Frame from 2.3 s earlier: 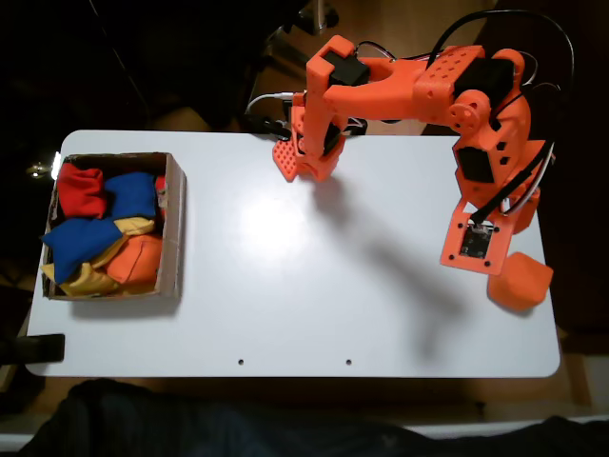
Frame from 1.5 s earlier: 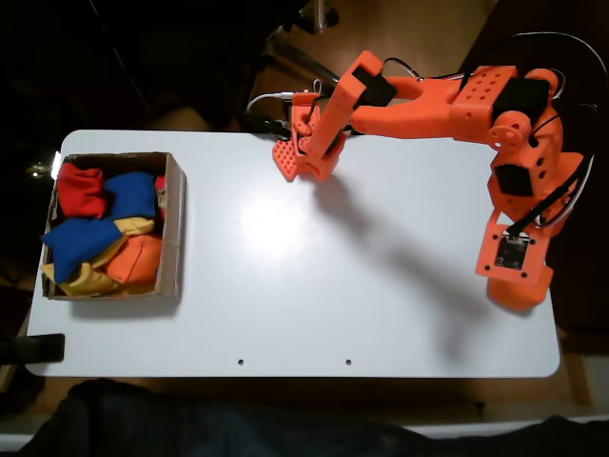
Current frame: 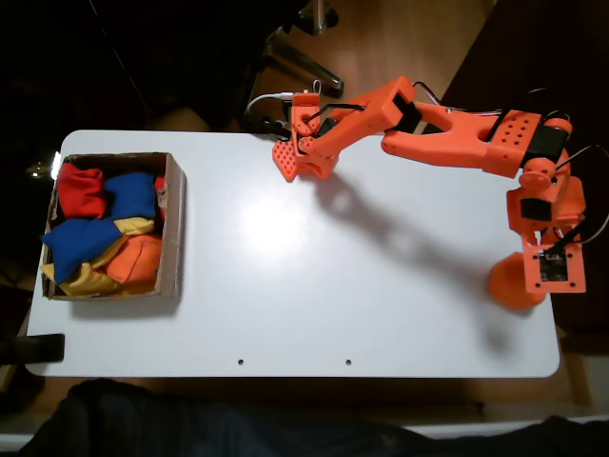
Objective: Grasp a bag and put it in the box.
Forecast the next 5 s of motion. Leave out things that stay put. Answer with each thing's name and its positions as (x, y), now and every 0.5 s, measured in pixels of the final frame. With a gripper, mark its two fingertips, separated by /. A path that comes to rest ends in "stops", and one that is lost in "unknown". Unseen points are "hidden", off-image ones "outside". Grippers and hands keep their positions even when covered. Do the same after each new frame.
gripper: (541, 243)/(541, 243) (537, 243)/(537, 243) (533, 240)/(533, 240) (528, 242)/(528, 242) (524, 242)/(532, 237) (518, 241)/(536, 228) (513, 249)/(532, 235) (511, 261)/(531, 244) (519, 263)/(537, 244) (515, 259)/(533, 239) (510, 259)/(532, 235)

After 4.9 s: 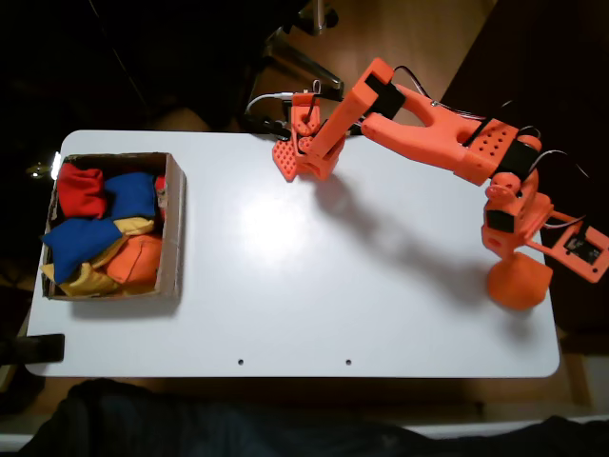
gripper: (512, 258)/(534, 235) (499, 260)/(523, 232) (495, 262)/(519, 233) (499, 264)/(523, 234) (499, 270)/(522, 240) (505, 271)/(527, 240) (505, 271)/(525, 241) (498, 274)/(516, 244) (505, 278)/(522, 249) (507, 286)/(523, 256) (501, 299)/(519, 269)

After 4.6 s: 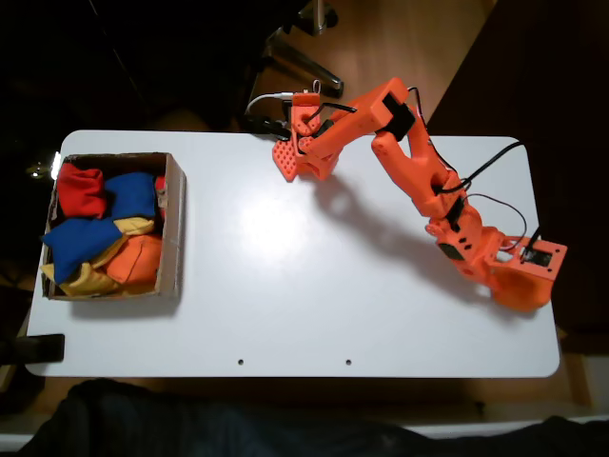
orange bean bag: (521, 284) (523, 287) (524, 289) (524, 289) (524, 289) (524, 289) (524, 289) (524, 289) (524, 289) (525, 293) (526, 298)
gripper: (505, 288)/(522, 258) (500, 302)/(518, 272) (508, 295)/(524, 265) (506, 293)/(522, 263) (508, 297)/(523, 268) (510, 299)/(526, 268) (512, 300)/(532, 262) (512, 307)/(533, 269) (514, 309)/(535, 270) (513, 309)/(533, 274) (519, 311)/(533, 286)

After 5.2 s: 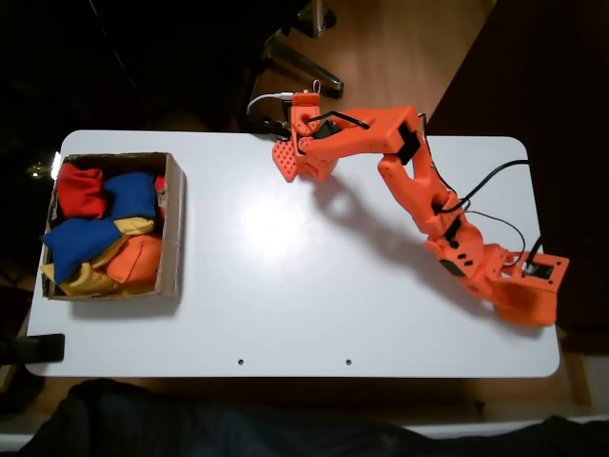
orange bean bag: (526, 300) (526, 303) (526, 303) (523, 304) (520, 304) (519, 303) (520, 301) (525, 295) (525, 288) (521, 279) (514, 271)
gripper: (521, 311)/(533, 289) (523, 310)/(532, 295) (527, 309)/(534, 295) (522, 307)/(529, 295) (522, 305)/(530, 293) (523, 303)/(532, 291) (527, 301)/(537, 289) (532, 295)/(542, 283) (535, 284)/(547, 272) (531, 272)/(544, 260) (517, 264)/(532, 252)

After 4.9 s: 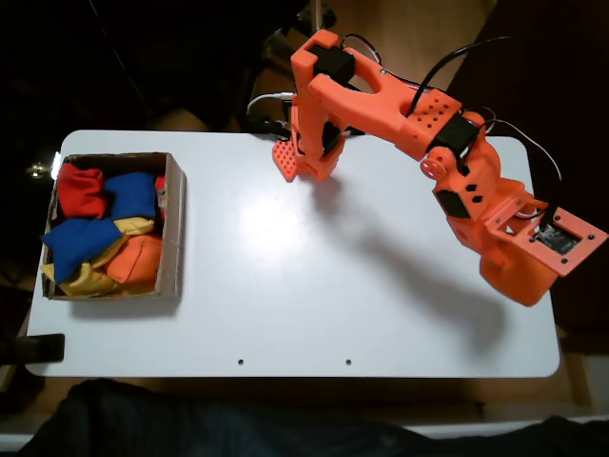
orange bean bag: (519, 272) (496, 268) (467, 259) (436, 250) (405, 241) (358, 242) (320, 234) (282, 216) (231, 199) (191, 185) (140, 167)
gripper: (520, 265)/(535, 253) (492, 260)/(509, 250) (459, 248)/(478, 239) (428, 239)/(448, 232) (393, 232)/(413, 228) (347, 230)/(364, 231) (312, 221)/(325, 224) (279, 206)/(287, 209) (234, 188)/(234, 191) (199, 173)/(192, 175) (158, 160)/(145, 160)

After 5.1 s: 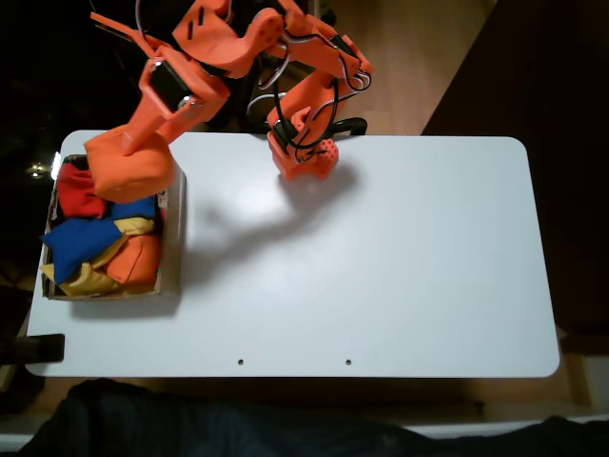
orange bean bag: (129, 164) (92, 154) (79, 155) (81, 160) (90, 166) (124, 187) (131, 191) stops
gripper: (147, 156)/(132, 156) (103, 146)/(85, 144) (88, 150)/(70, 148) (90, 153)/(72, 152) (98, 160)/(81, 159) (102, 164)/(75, 165) (102, 164)/(57, 166) (110, 164)/(47, 164) (138, 169)/(64, 169) (178, 180)/(119, 185) (228, 191)/(188, 187)

